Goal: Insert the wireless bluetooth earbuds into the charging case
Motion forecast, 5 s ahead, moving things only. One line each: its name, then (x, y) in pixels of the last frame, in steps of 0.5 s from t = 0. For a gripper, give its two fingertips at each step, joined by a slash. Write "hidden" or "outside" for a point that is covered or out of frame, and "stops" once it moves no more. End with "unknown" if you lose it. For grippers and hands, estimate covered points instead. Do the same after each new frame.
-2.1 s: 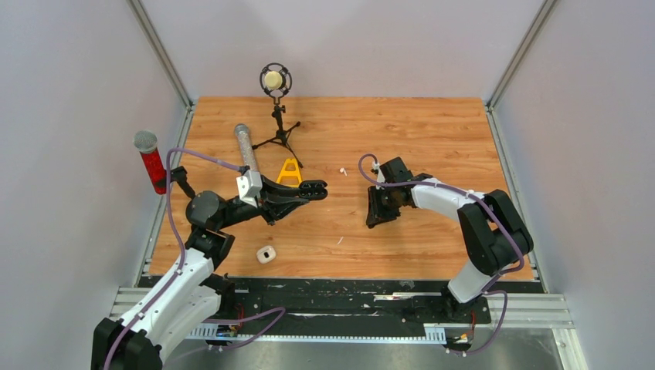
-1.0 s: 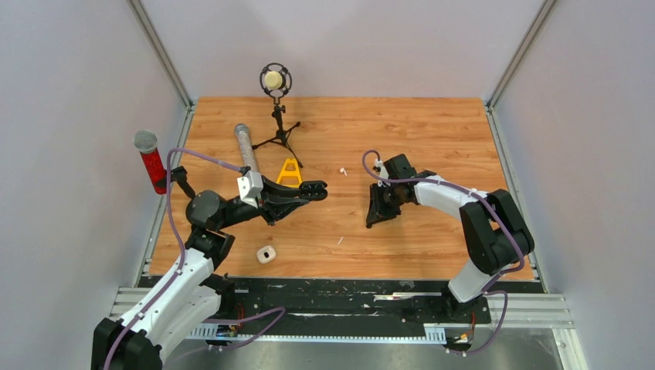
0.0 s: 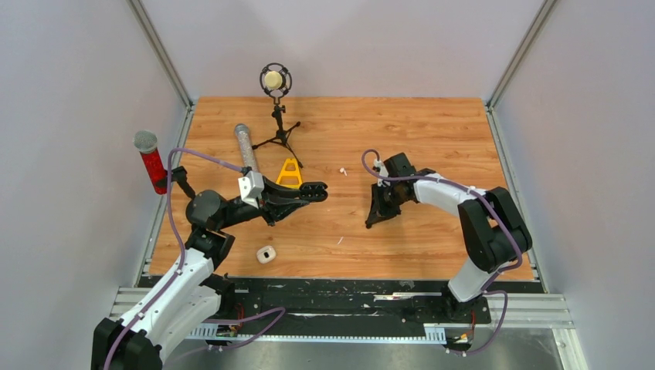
black earbud: (368, 225) (353, 195) (328, 189) hidden hidden hidden hidden hidden hidden hidden hidden
robot's right gripper: (369, 222)/(370, 222) (357, 185)/(358, 184) (328, 180)/(328, 179) (314, 194)/(314, 192) (312, 194)/(312, 193) (313, 197)/(313, 196) (311, 199)/(311, 198) (310, 202)/(310, 200) (310, 204)/(310, 197) (310, 209)/(309, 194) (311, 209)/(309, 192)

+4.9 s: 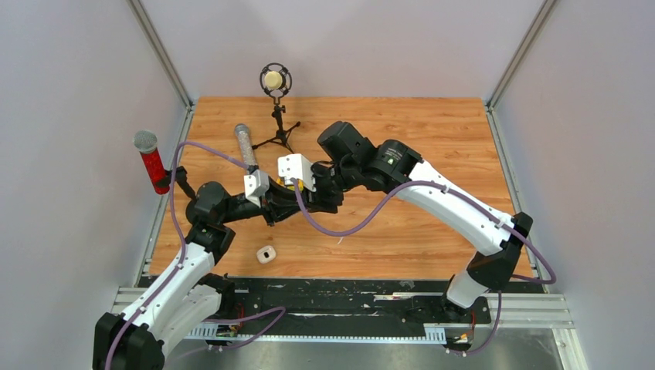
black charging case: (315, 200) (315, 196) (314, 190) (314, 187) (313, 186) (313, 186) (312, 185) (311, 183) stops
robot's left gripper: (309, 199)/(310, 204) (308, 196)/(309, 202) (307, 192)/(308, 196) (306, 191)/(308, 195) stops
robot's right gripper: (310, 209)/(309, 193) (312, 207)/(311, 181) (316, 222)/(314, 186) (306, 213)/(305, 178) (308, 215)/(306, 185) (307, 210)/(305, 184) (306, 201)/(305, 184) (306, 207)/(305, 179) (310, 200)/(315, 165) (355, 141)/(380, 122) (438, 180)/(462, 200)

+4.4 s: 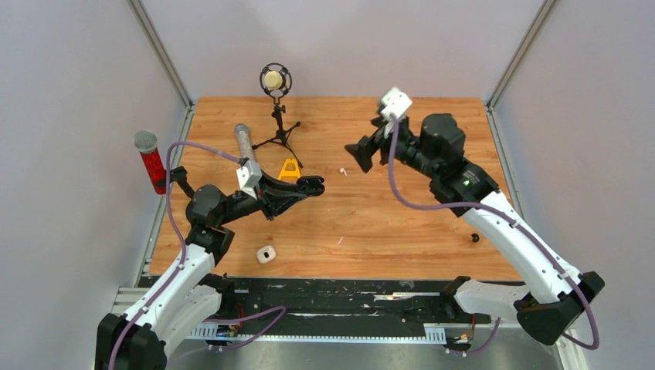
black charging case: (310, 185) (307, 184) (304, 184) (301, 182) (298, 180) stops
black earbud: (314, 184) (311, 183) (308, 183) (305, 181) (302, 179) stops
black earbud: (475, 237) (475, 237) (475, 237) (475, 237) (475, 237) (475, 237) (474, 236) (468, 233) (443, 223) (435, 219) (435, 219)
robot's left gripper: (304, 188)/(306, 193) (302, 190)/(304, 194) (297, 189)/(300, 193) (296, 187)/(299, 191) (293, 185)/(296, 189) stops
robot's right gripper: (346, 147)/(369, 122) (429, 173)/(454, 189) (476, 212)/(490, 243) (483, 223)/(492, 252) (472, 231)/(479, 254) (474, 230)/(480, 251) (476, 231)/(479, 241) (470, 229)/(472, 235) (425, 209)/(428, 212) (434, 201)/(441, 206) (437, 211)/(442, 213)

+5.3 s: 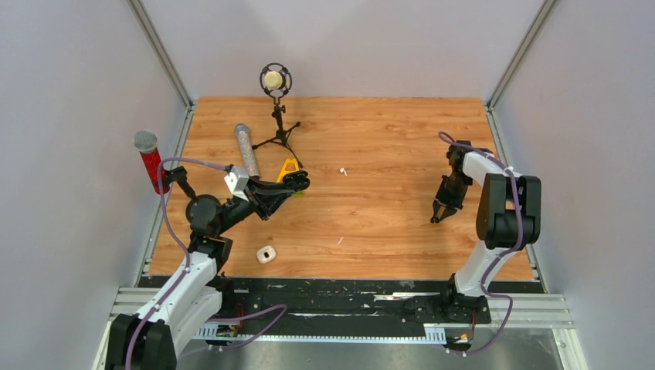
black earbud: (434, 220) (424, 226) (414, 233) (407, 234) (404, 233) (404, 233) (404, 233) (404, 233) (404, 242) (406, 257) (408, 262)
robot's right gripper: (436, 216)/(441, 219) (431, 223)/(435, 225) (410, 231)/(416, 234) (402, 227)/(407, 230) (392, 212)/(414, 213) (393, 230)/(413, 233) (389, 227)/(408, 229) (386, 221)/(405, 222) (386, 229)/(403, 232) (391, 246)/(408, 251) (396, 247)/(411, 250)

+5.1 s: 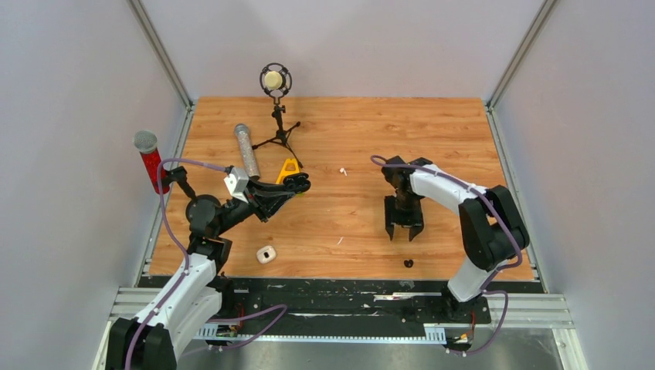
black earbud: (408, 263) (408, 263) (408, 263) (408, 263) (398, 256) (378, 237) (372, 233) (372, 233) hidden hidden (374, 231)
robot's right gripper: (392, 239)/(409, 239) (393, 236)/(419, 236) (398, 264)/(418, 267) (398, 261)/(412, 266) (398, 261)/(405, 263) (374, 232)/(382, 234) (353, 212)/(370, 215) (376, 238)/(390, 233) (362, 240)/(373, 233) (362, 239)/(372, 232) (367, 233)/(374, 229)

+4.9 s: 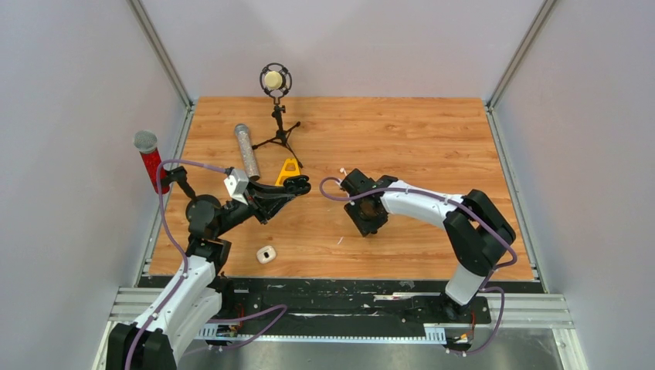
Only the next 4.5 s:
black charging case: (297, 184) (297, 184) (297, 184) (297, 184) (299, 188) (304, 195) (308, 203) (309, 207) stops
black earbud: (301, 183) (301, 183) (301, 183) (301, 183) (304, 187) (308, 194) (312, 202) hidden hidden hidden
black earbud: (374, 231) (375, 229) (376, 228) (376, 228) (360, 219) (336, 205) hidden hidden hidden hidden
robot's left gripper: (291, 189)/(293, 193) (291, 189)/(293, 193) (291, 189)/(293, 193) (290, 189)/(293, 193) (290, 190)/(293, 193) (295, 196)/(297, 200) (301, 204)/(302, 210) (303, 209)/(304, 214) stops
robot's right gripper: (365, 234)/(374, 229) (371, 228)/(375, 226) (373, 228)/(378, 225) (373, 228)/(376, 227) (370, 215)/(371, 215) (345, 187)/(345, 186) (321, 209)/(321, 208) (320, 209)/(320, 208) (320, 212)/(320, 211) (320, 217)/(320, 211)

